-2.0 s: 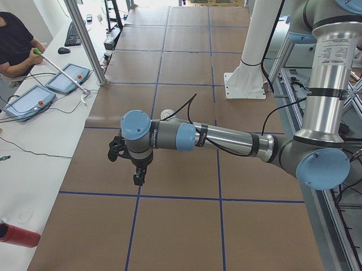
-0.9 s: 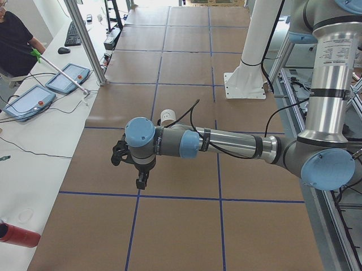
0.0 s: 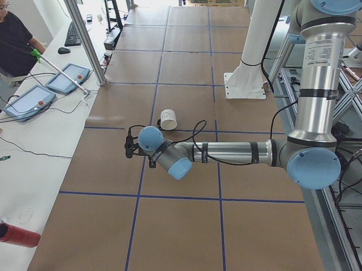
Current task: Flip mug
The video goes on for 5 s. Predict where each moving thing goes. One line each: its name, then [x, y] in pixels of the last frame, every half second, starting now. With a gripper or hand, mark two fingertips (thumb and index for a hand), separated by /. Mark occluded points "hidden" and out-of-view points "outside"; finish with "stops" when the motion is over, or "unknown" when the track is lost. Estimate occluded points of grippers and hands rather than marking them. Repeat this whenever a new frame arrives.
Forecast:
white mug with black handle: [168, 120] [168, 120] [168, 120] [168, 119] [168, 119] [168, 117] [169, 116] [169, 113] [165, 100] [163, 89] [163, 81]
robot gripper: [152, 168]/[153, 163] [160, 146]/[161, 141] [167, 130]/[167, 124] [168, 127]/[168, 122] [169, 124]/[169, 119] [169, 122]/[169, 118] [169, 120]/[169, 116] [169, 117]/[169, 113] [166, 102]/[166, 99] [163, 89]/[163, 86] [163, 78]/[163, 75]
hand on the left: outside outside outside outside [1, 23]/[3, 21] [14, 33]/[17, 34] [27, 44]/[32, 46] [38, 53]/[44, 57] stops

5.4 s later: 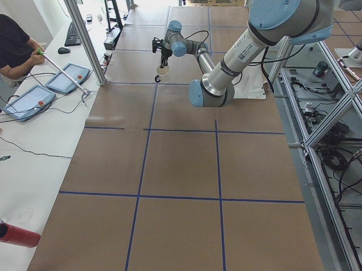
white mug with black handle: [162, 74] [167, 77] stops
robot gripper: [162, 68]/[163, 66] [167, 72]/[168, 69] [168, 73]/[169, 70] [168, 74]/[169, 71] [168, 74]/[169, 71] [165, 72]/[166, 69] [162, 69]/[163, 66] [157, 66]/[158, 64] [143, 82]/[144, 79] [145, 127]/[147, 124] [155, 183]/[156, 179]

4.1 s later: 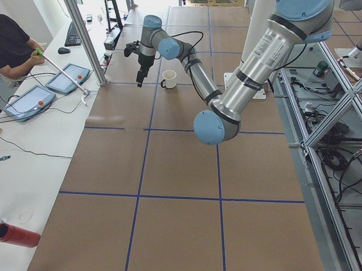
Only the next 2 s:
robot gripper: [139, 87]/[140, 84] [148, 143]/[149, 139] [158, 199]/[159, 195] [153, 197]/[155, 192] [150, 195]/[152, 191]

